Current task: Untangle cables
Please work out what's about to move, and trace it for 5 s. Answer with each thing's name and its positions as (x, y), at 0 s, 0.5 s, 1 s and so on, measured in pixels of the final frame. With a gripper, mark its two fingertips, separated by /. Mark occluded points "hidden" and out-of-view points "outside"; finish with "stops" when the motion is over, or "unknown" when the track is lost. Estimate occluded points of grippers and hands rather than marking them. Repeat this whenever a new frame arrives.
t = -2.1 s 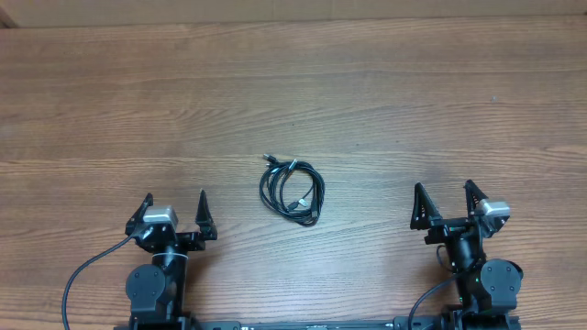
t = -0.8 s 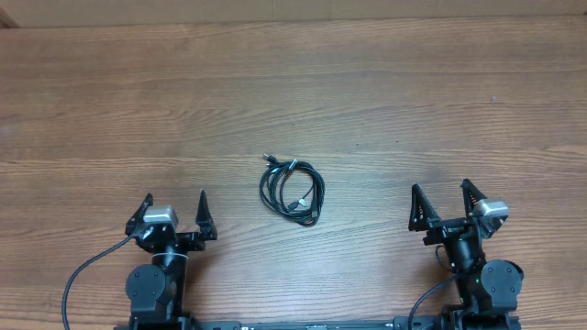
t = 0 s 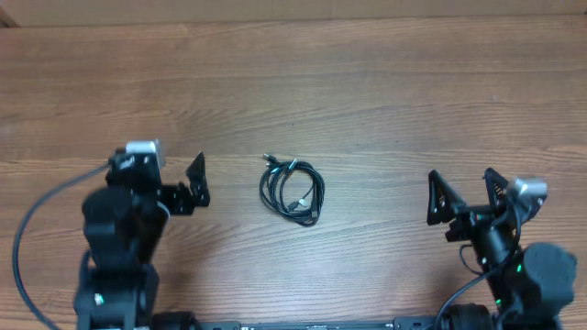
black cable bundle: (293, 191) (292, 191) (291, 191) (290, 191) (296, 188) (307, 178) (321, 101) (330, 135) (332, 160) (336, 154) (341, 148)
robot's left gripper: (148, 157)/(201, 156) (203, 150)/(248, 150) (257, 180)/(270, 180) (255, 187)/(265, 186) (266, 174)/(273, 173) (277, 168)/(277, 168) (304, 76)/(304, 76) (315, 94)/(315, 93) (316, 108)/(316, 108) (302, 121)/(324, 117) (318, 133)/(337, 133)
robot's right gripper: (433, 173)/(482, 170) (412, 144)/(455, 147) (398, 152)/(437, 157) (399, 152)/(437, 157) (398, 152)/(437, 157) (395, 152)/(431, 157) (367, 138)/(394, 132) (306, 146)/(329, 130) (312, 138)/(319, 134) (332, 114)/(332, 114) (341, 111)/(341, 111)

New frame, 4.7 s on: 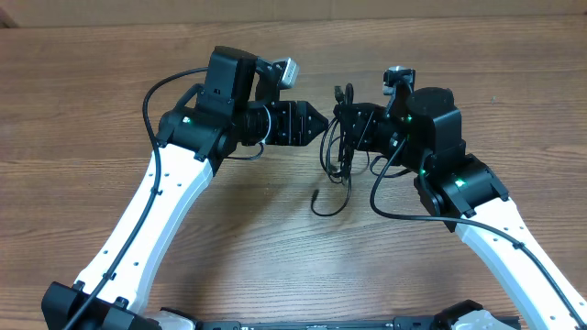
black cable bundle: (339, 147) (342, 149) (326, 137) (309, 137) (306, 145) (317, 156) (320, 156) (325, 161) (323, 161) (319, 164) (319, 168)
robot's left gripper: (304, 124)/(326, 123) (327, 135)/(342, 135) (280, 119)/(280, 119) (243, 102)/(243, 102) (299, 116)/(300, 116) (275, 131)/(301, 129) (294, 137)/(308, 139) (310, 133)/(326, 138) (280, 127)/(300, 128) (301, 152)/(322, 149) (309, 139)/(331, 145)
robot's right gripper: (339, 111)/(339, 111) (341, 112)/(341, 112) (399, 137)/(399, 137) (377, 143)/(377, 143) (301, 122)/(301, 122) (321, 119)/(321, 119) (321, 117)/(321, 117) (322, 110)/(322, 110) (297, 145)/(317, 152) (364, 128)/(392, 147) (364, 131)/(393, 149)

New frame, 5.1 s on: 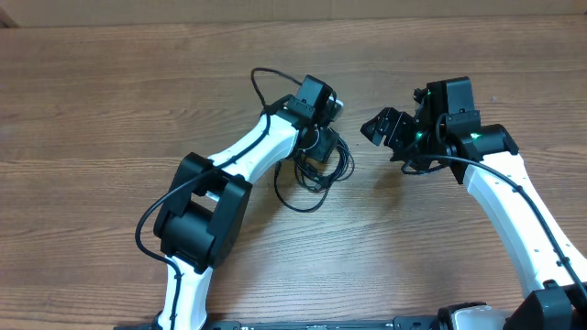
black cable bundle: (319, 168) (317, 168) (314, 159) (322, 128) (317, 115) (306, 115) (322, 116) (327, 109) (331, 106) (334, 125) (338, 156)
robot's left gripper: (308, 138)/(329, 149) (301, 144)/(309, 152) (300, 140)/(300, 140) (307, 101)/(307, 101) (294, 94)/(294, 94) (289, 93)/(290, 93) (293, 106)/(293, 106) (306, 84)/(306, 84) (301, 71)/(301, 71) (292, 71)/(292, 71) (267, 93)/(288, 92)
robot's right gripper: (365, 131)/(393, 149) (365, 131)/(394, 149) (351, 129)/(376, 141) (331, 129)/(354, 130) (330, 133)/(330, 133) (305, 131)/(305, 131) (345, 99)/(349, 105) (355, 101)/(382, 113) (336, 102)/(355, 104) (381, 114)/(387, 116) (360, 117)/(363, 118)

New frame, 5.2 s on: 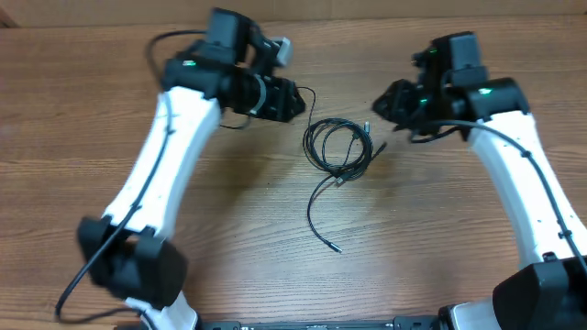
black cable bundle: (338, 156) (338, 156) (341, 156) (301, 131) (297, 134) (283, 104) (271, 100) (236, 120) (245, 101) (256, 115) (284, 155)
robot's left gripper: (288, 108)/(306, 109) (293, 149)/(309, 148) (313, 149)/(313, 149) (323, 70)/(323, 70) (308, 51)/(308, 51) (306, 10)/(306, 10) outside outside outside outside (238, 35)/(255, 26)
robot's right gripper: (379, 108)/(396, 116) (411, 106)/(429, 120) (405, 109)/(424, 120) (350, 105)/(365, 108) (306, 121)/(324, 122) (306, 107)/(326, 110) (314, 104)/(333, 112) (324, 116)/(341, 122) (256, 139)/(272, 124) (263, 124)/(264, 124) (314, 144)/(314, 144)

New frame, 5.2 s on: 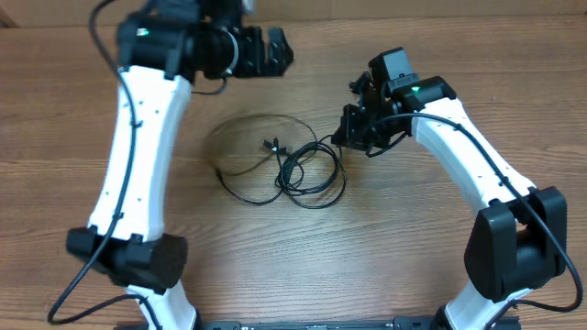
black cable bundle: (295, 171) (305, 172) (306, 173) (309, 173) (305, 134) (306, 120) (307, 114) (309, 109) (301, 146) (299, 155) (299, 155)
robot's left gripper: (244, 62)/(289, 55) (272, 139)/(310, 141) (277, 171)/(295, 171) (295, 172)/(295, 172) (298, 113)/(298, 113) (301, 83)/(301, 83) (305, 67)/(306, 67) (304, 66)/(304, 66) (288, 85)/(297, 83) (279, 124)/(301, 129) (306, 164)/(323, 177)
robot's right gripper: (335, 142)/(335, 142) (355, 148)/(355, 148) (356, 147)/(357, 147) (357, 148)/(357, 148) (335, 122)/(358, 123) (322, 123)/(342, 127) (308, 140)/(329, 133) (311, 113)/(332, 93) (328, 113)/(351, 117) (356, 115)/(381, 126) (374, 116)/(399, 129)

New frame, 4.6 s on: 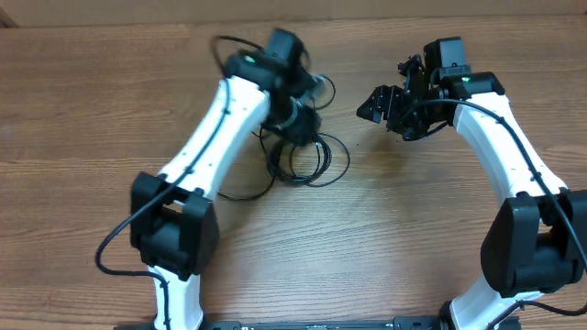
black cable bundle: (299, 155) (300, 155) (306, 148) (304, 121) (300, 107) (272, 90) (218, 75) (246, 78) (264, 81) (283, 98) (301, 116)
robot's left gripper: (289, 130)/(311, 137) (306, 169)/(319, 180) (309, 170)/(309, 170) (299, 96)/(299, 96) (301, 96)/(301, 96) (254, 50)/(254, 50) (202, 25)/(202, 25) (229, 22)/(229, 23) (250, 28)/(251, 28) (260, 29)/(260, 29) (260, 24)/(260, 24)
robot's right gripper: (360, 114)/(385, 125) (374, 117)/(399, 129) (372, 120)/(395, 130) (348, 107)/(366, 112) (317, 105)/(342, 108) (381, 116)/(399, 125) (416, 127)/(426, 131) (339, 86)/(360, 86) (284, 71)/(305, 71) (280, 75)/(302, 80) (302, 96)/(322, 102)

